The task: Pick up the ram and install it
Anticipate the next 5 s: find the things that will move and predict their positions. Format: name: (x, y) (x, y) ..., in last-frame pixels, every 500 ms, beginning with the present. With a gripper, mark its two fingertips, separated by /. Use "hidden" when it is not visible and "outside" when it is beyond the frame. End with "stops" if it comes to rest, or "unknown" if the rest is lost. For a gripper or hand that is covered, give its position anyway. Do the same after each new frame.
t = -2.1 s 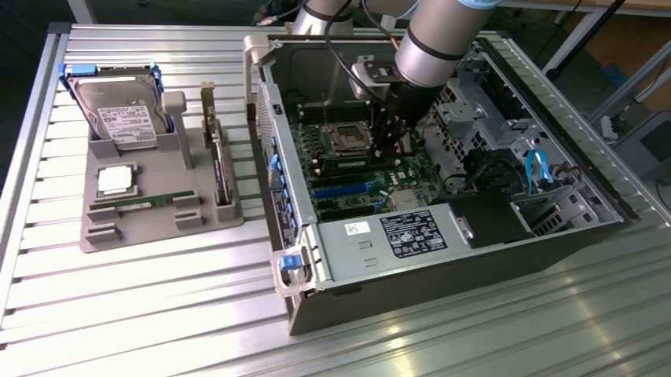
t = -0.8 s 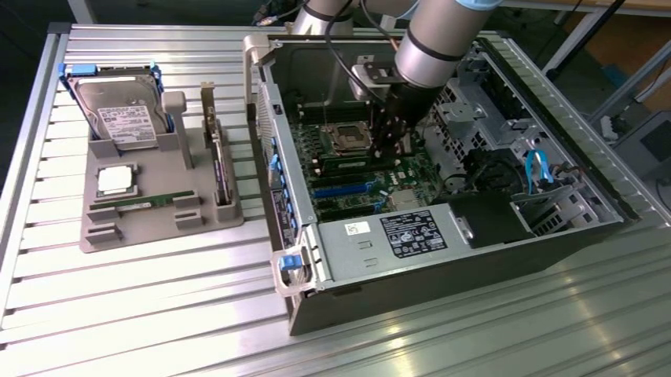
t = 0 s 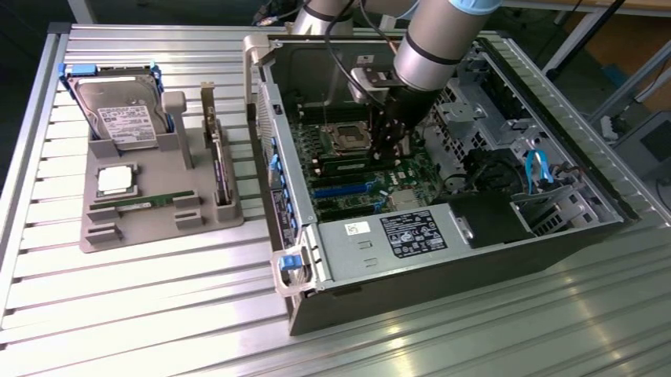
black robot gripper: (376, 163)/(373, 154) (377, 161)/(374, 152) (378, 159)/(374, 150) (380, 157)/(375, 148) (381, 155)/(375, 146) (385, 147)/(379, 137) (390, 138)/(383, 129) (394, 129)/(387, 120) (397, 125)/(390, 115) stops

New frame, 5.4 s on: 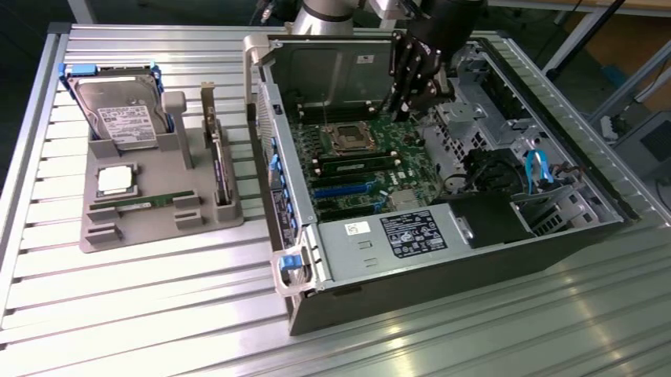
black robot gripper: (399, 121)/(393, 112) (399, 121)/(393, 112) (399, 120)/(395, 114) (398, 118)/(396, 115) (398, 118)/(396, 115) (399, 118)/(397, 115) (402, 118)/(400, 115) (405, 120)/(403, 116) (408, 122)/(406, 118) (411, 124)/(409, 120) (414, 126)/(412, 123)

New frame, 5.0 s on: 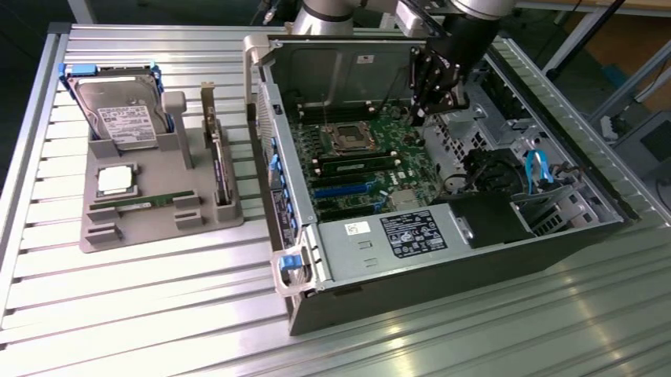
black robot gripper: (414, 126)/(412, 123) (411, 136)/(409, 133) (408, 142)/(406, 139) (406, 147)/(404, 143) (404, 149)/(402, 146) (402, 152)/(400, 149) (400, 154)/(398, 151) stops

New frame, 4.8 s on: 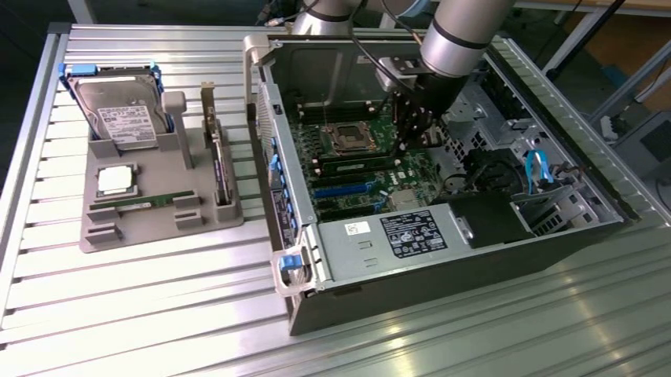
black robot gripper: (398, 157)/(396, 154) (398, 158)/(396, 155) (398, 160)/(396, 157) (397, 160)/(396, 157) (397, 160)/(396, 157) (398, 158)/(397, 155) (399, 155)/(398, 152) (401, 152)/(400, 149) (398, 151)/(397, 148) (389, 151)/(388, 148) (380, 152)/(379, 149)

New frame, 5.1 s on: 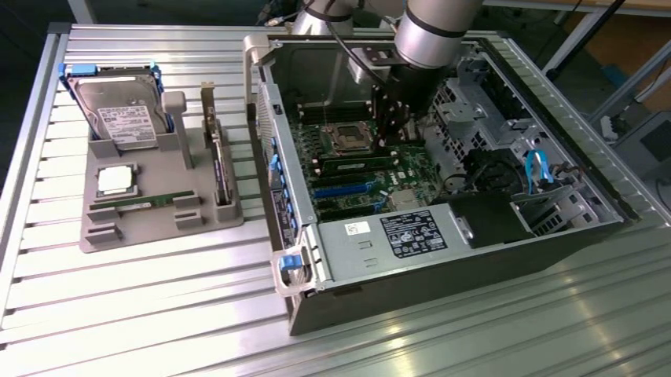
black robot gripper: (379, 152)/(377, 149) (367, 153)/(366, 150) (355, 155)/(354, 152) (343, 156)/(342, 153) (342, 157)/(341, 154) (341, 159)/(340, 155) (341, 161)/(340, 158) stops

